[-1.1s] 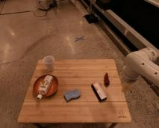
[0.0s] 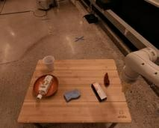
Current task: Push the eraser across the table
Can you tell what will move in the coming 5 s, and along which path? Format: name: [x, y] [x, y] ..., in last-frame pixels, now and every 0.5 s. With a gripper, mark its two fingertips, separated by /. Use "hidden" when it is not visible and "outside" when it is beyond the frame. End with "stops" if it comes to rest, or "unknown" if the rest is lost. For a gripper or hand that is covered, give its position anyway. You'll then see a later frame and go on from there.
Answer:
black eraser with white label: [99, 92] [99, 92] [99, 92] [99, 92] [99, 92] [99, 92] [99, 92] [99, 92] [99, 92] [98, 91] [96, 86]
robot's right gripper: [122, 91]/[118, 76] [122, 91]/[118, 76] [122, 91]/[118, 76] [122, 91]/[118, 76] [118, 99]/[115, 83] [112, 108]/[108, 93] [109, 111]/[105, 97] [107, 111]/[104, 99] [104, 104]/[103, 102] [102, 100]/[102, 99] [99, 95]/[99, 94]

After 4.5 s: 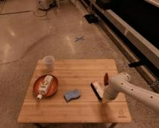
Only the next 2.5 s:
black eraser with white label: [98, 91] [96, 86] [94, 82] [93, 78] [92, 73] [91, 71]
robot's right gripper: [102, 100]/[102, 99] [99, 95]/[99, 94] [96, 90]/[96, 89] [95, 86]/[95, 85] [95, 81]/[95, 80] [93, 76]/[93, 75]

